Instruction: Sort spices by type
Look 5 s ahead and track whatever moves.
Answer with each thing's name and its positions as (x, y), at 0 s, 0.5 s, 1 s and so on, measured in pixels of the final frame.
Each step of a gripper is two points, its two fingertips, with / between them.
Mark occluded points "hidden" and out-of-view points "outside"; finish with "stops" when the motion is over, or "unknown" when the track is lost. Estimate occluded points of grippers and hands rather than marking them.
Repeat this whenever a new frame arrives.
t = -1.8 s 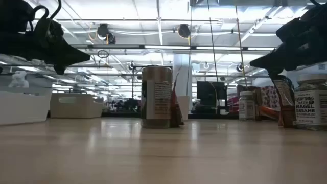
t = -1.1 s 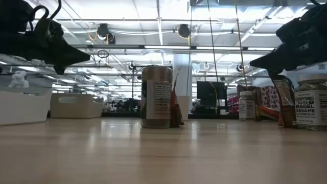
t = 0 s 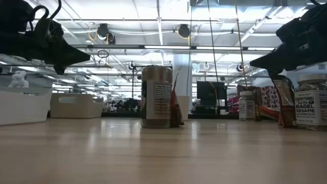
robot's left gripper: (90, 59)/(90, 58) (90, 59)/(90, 58) (90, 58)/(90, 57) (91, 39)/(91, 37) (86, 1)/outside outside (112, 1)/outside (110, 21)/(113, 12) (104, 27)/(108, 18) stops
robot's right gripper: (251, 64)/(251, 64) (248, 42)/(248, 42) (231, 4)/(231, 4) outside outside (213, 22)/(213, 22) (237, 47)/(240, 48) (236, 68)/(245, 69) (236, 81)/(246, 81) (240, 93)/(249, 92) (243, 101)/(250, 100)

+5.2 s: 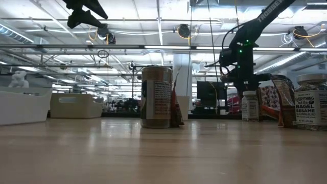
brown spice pouch: (252, 104) (251, 101) (240, 73) (212, 58) (180, 67) (179, 78) (179, 89) (179, 96) (178, 99) stops
robot's left gripper: (104, 28)/(108, 19) (104, 28)/(108, 19) (104, 28)/(108, 19) (104, 27)/(107, 18) (91, 30)/(95, 20) (89, 28)/(93, 19) (89, 33)/(93, 25) (91, 31)/(95, 23) stops
robot's right gripper: (244, 101)/(249, 101) (248, 96)/(248, 96) (237, 69)/(237, 69) (209, 51)/(209, 51) (174, 64)/(174, 64) (165, 75)/(165, 75) (172, 85)/(172, 85) (174, 93)/(174, 93) (172, 93)/(173, 94) (169, 77)/(173, 79) (190, 52)/(193, 55)

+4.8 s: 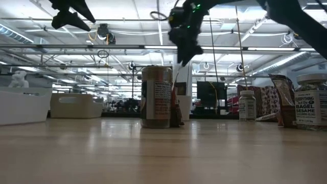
brown spice pouch: (286, 101) (286, 101) (286, 101) (286, 101) (286, 101) (286, 101) (286, 101) (287, 102) (285, 101) (278, 101) (250, 101)
robot's left gripper: (91, 31)/(96, 23) (101, 27)/(105, 18) (128, 23)/(129, 14) (136, 35)/(138, 26) (140, 33)/(141, 24) stops
robot's right gripper: (180, 63)/(184, 66) (200, 29)/(202, 34) (219, 1)/(219, 9) (244, 32)/(242, 39) (260, 38)/(251, 45) (281, 61)/(270, 66) (286, 80)/(274, 84) (287, 97)/(275, 99) (284, 99)/(278, 100) (281, 99)/(281, 99) (260, 84)/(260, 84)

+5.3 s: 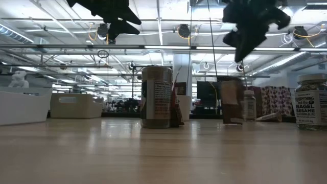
brown spice pouch: (231, 101) (227, 101) (227, 101) (227, 101) (228, 101) (230, 99) (221, 70) (195, 54) (182, 80) (179, 96) (178, 99)
robot's left gripper: (140, 33)/(141, 24) (139, 34)/(141, 24) (138, 35)/(139, 26) (138, 35)/(139, 26) (137, 35)/(138, 26) (137, 35)/(138, 25) (137, 35)/(138, 25) (123, 23)/(124, 13) (117, 24)/(118, 14) stops
robot's right gripper: (237, 62)/(237, 62) (220, 64)/(219, 65) (225, 69)/(215, 74) (220, 92)/(211, 95) (222, 106)/(214, 108) (221, 108)/(220, 109) (208, 73)/(208, 73) (183, 55)/(183, 55) (174, 85)/(174, 85) (168, 98)/(168, 98) (169, 99)/(170, 100)

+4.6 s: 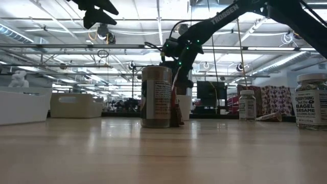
robot's right gripper: (168, 99)/(168, 99) (169, 99)/(170, 100) (166, 88)/(169, 90) (170, 54)/(172, 57) (184, 39)/(184, 45) (186, 32)/(179, 37) (184, 43)/(177, 46) (183, 55)/(176, 57) (178, 59)/(172, 61) (185, 55)/(179, 57) (182, 49)/(177, 48)

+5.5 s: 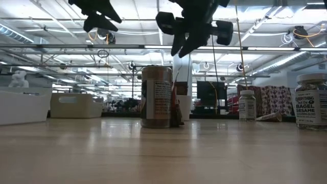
brown spice pouch: (175, 103) (175, 103) (175, 103) (177, 103) (183, 102) (188, 101) (192, 96) (187, 66) (181, 61) (178, 79) (178, 89)
robot's left gripper: (119, 32)/(122, 24) (120, 34)/(123, 26) (120, 35)/(123, 27) (119, 40)/(122, 32) (121, 38)/(123, 30) stops
robot's right gripper: (180, 56)/(175, 55) (181, 70)/(177, 69) (181, 84)/(176, 82) (182, 91)/(178, 90) (190, 100)/(185, 99) (190, 100)/(189, 100) (194, 103)/(194, 103) (189, 67)/(189, 67) (173, 49)/(173, 49) (173, 82)/(173, 82) (175, 93)/(175, 93)

